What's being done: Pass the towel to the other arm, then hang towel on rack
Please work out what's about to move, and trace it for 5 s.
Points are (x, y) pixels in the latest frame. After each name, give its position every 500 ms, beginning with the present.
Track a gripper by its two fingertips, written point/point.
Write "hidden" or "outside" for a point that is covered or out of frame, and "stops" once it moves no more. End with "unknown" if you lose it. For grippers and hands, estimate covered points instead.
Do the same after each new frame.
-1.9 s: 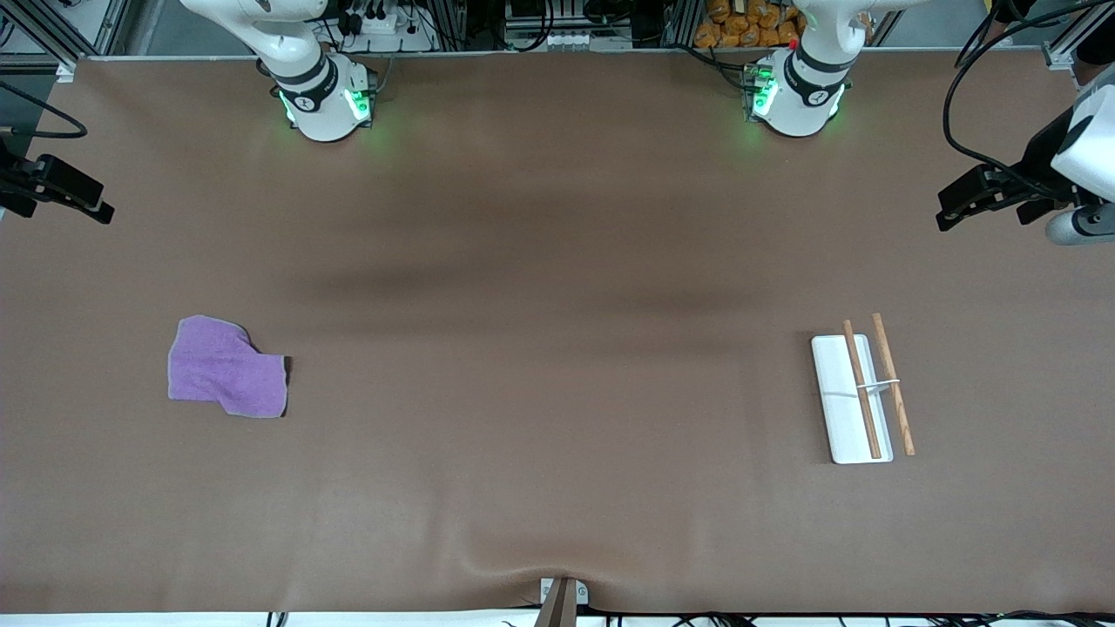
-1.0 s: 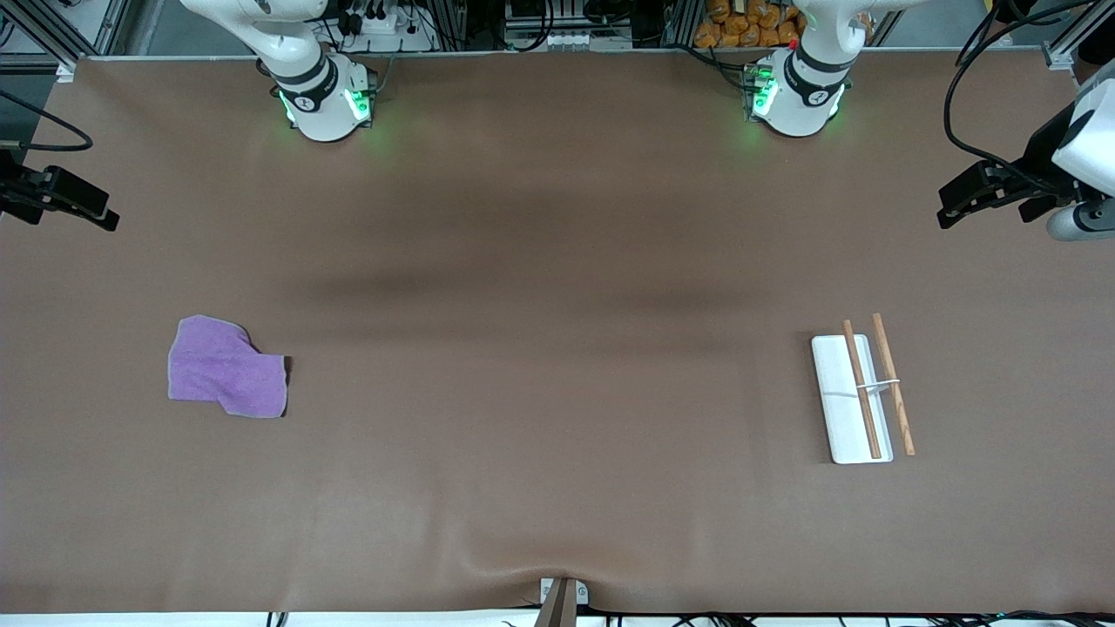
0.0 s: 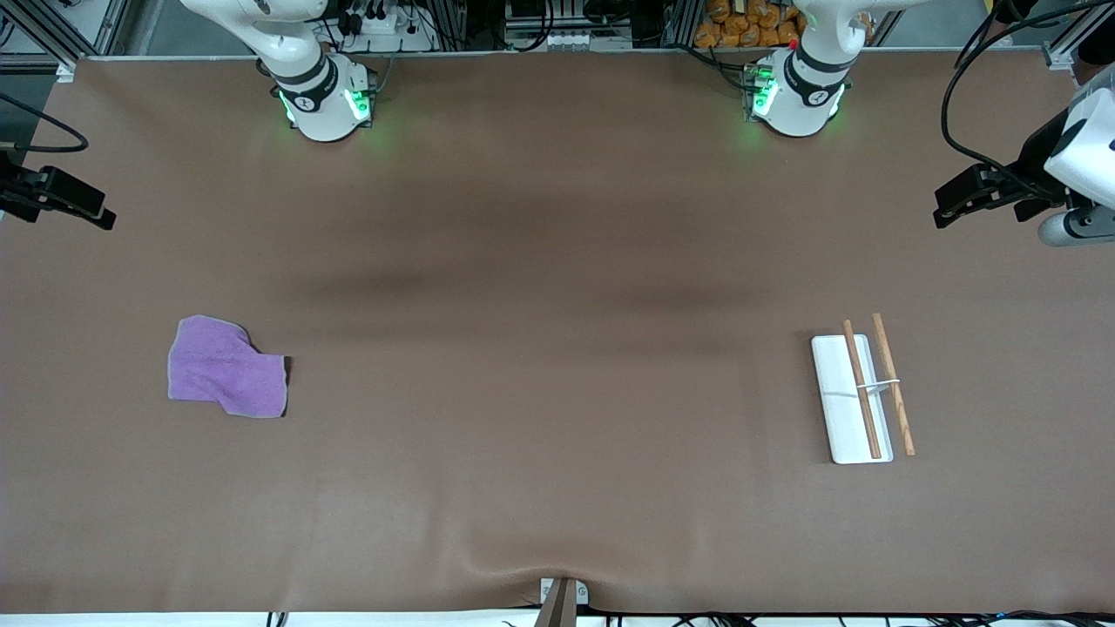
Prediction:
robot's right gripper: (40, 216)/(110, 223) (41, 216)/(111, 223) (43, 217)/(113, 224) (71, 238)/(137, 244) (124, 296)/(182, 302) (159, 352)/(214, 351) (190, 389)/(240, 376) (178, 404)/(223, 385) (194, 402)/(237, 382) (202, 401)/(244, 382) (210, 398)/(250, 381)

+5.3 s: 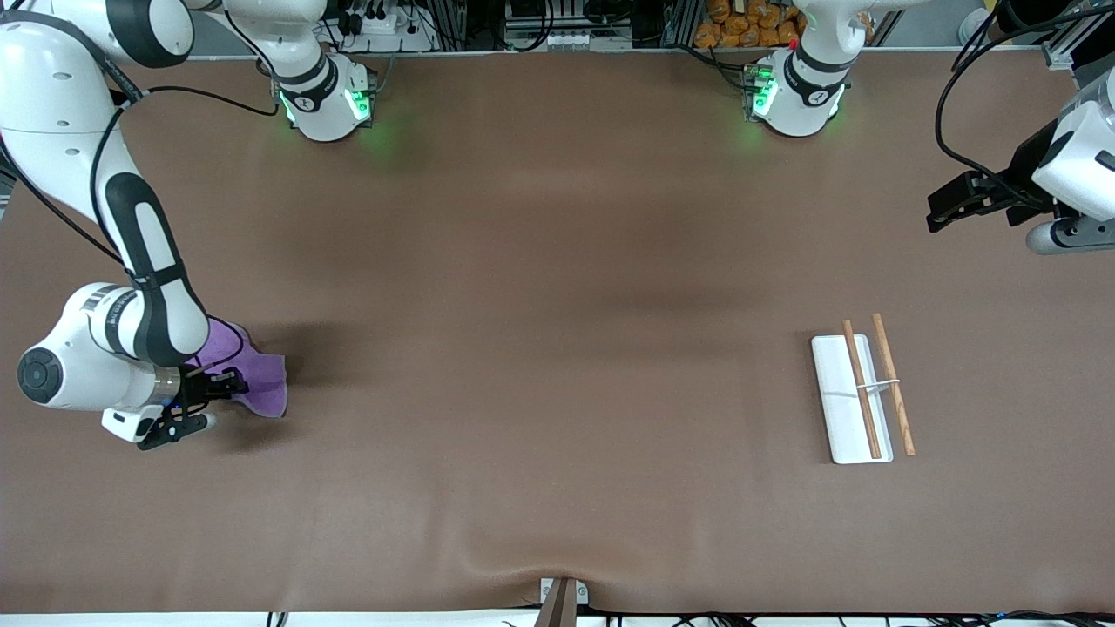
purple towel: (232, 367) (239, 374) (248, 381) (309, 379) (370, 376) (419, 366) (460, 351) (543, 319) (611, 291) (652, 260) (661, 255)
robot's left gripper: (933, 226)/(1006, 220) (933, 226)/(1005, 220) (931, 228)/(1003, 222) (931, 229)/(1004, 222) (931, 229)/(1003, 222) (929, 231)/(1001, 225) (918, 247)/(988, 241) (887, 277)/(951, 272) (818, 310)/(874, 302) (756, 336)/(802, 317) (703, 351)/(746, 327)
robot's right gripper: (227, 393)/(244, 386) (237, 390)/(237, 390) (213, 385)/(214, 385) (256, 378)/(257, 377) (336, 361)/(337, 360) (395, 346)/(396, 346) (440, 329)/(441, 328) (539, 285)/(540, 284) (622, 255)/(623, 254) (664, 226)/(664, 225) (672, 225)/(673, 224)

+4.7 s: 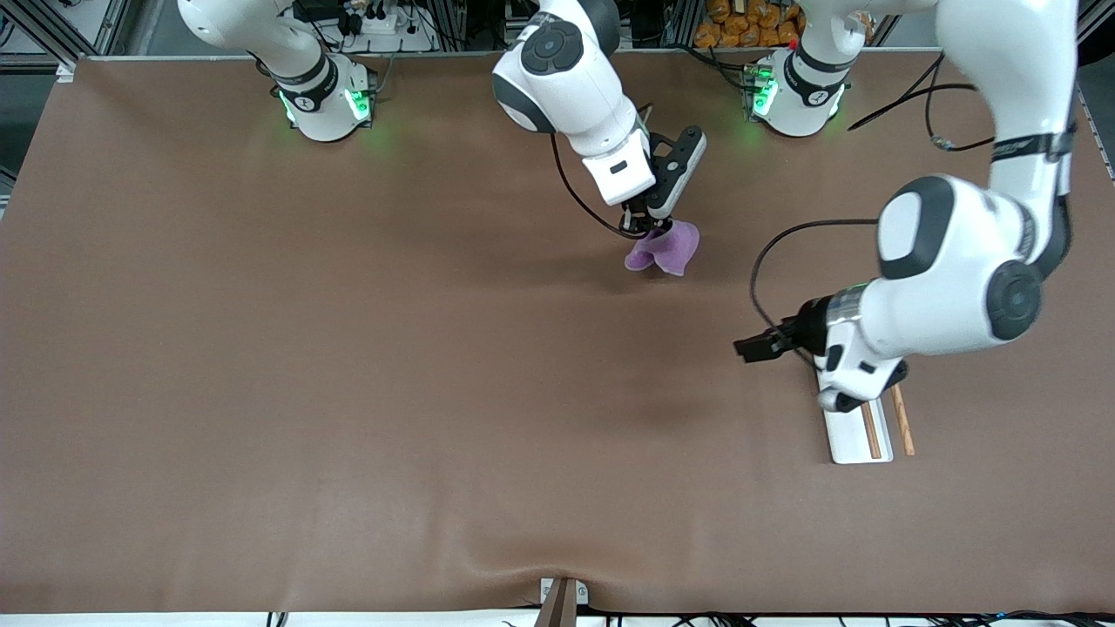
purple towel: (664, 249) (659, 258) (655, 267) (649, 274) (646, 275) (648, 276) (667, 287) (724, 327) (774, 340) (825, 352) (871, 364)
robot's left gripper: (738, 348)/(781, 325) (696, 347)/(739, 324) (659, 327)/(702, 305) (650, 310)/(686, 290) (658, 299)/(677, 288) (667, 297)/(670, 295) (681, 296)/(682, 296) (734, 302)/(735, 301) (820, 322)/(822, 321) (881, 337)/(882, 337) (923, 363)/(924, 363)
robot's right gripper: (668, 226)/(668, 225) (672, 225)/(673, 224) (671, 228)/(671, 227) (663, 241)/(663, 240) (661, 243)/(662, 242) (661, 243)/(662, 242) (661, 243)/(662, 242) (652, 255)/(670, 227) (643, 262)/(673, 215) (602, 295)/(637, 250) (421, 359)/(469, 325)

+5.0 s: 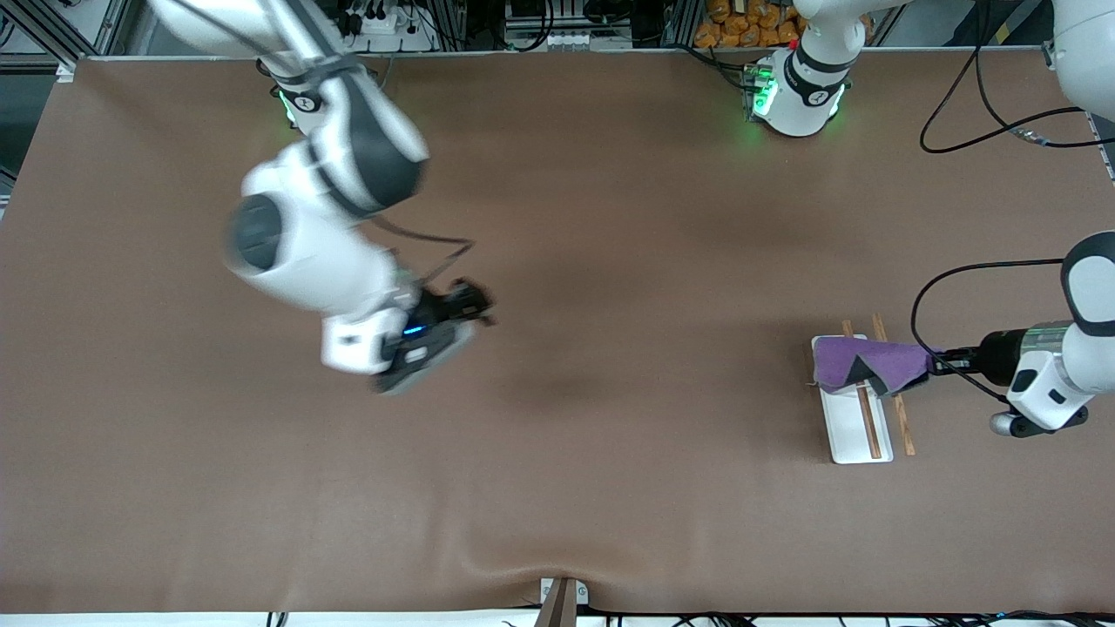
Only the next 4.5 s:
robot's left gripper: (920, 362)/(921, 362) (943, 373)/(944, 373) (939, 375)/(944, 374) (929, 377)/(965, 375) (939, 373)/(985, 374) (931, 339)/(985, 335) (947, 316)/(1021, 315) (942, 282)/(1020, 283) (930, 243)/(1007, 243) (930, 235)/(1007, 235)
robot's right gripper: (437, 357)/(485, 322) (239, 334)/(297, 312) (108, 287)/(172, 284) (92, 253)/(153, 256) (89, 254)/(152, 254) (62, 228)/(131, 229) (53, 231)/(123, 231) (46, 235)/(117, 238) (55, 239)/(125, 242) (54, 243)/(124, 246)

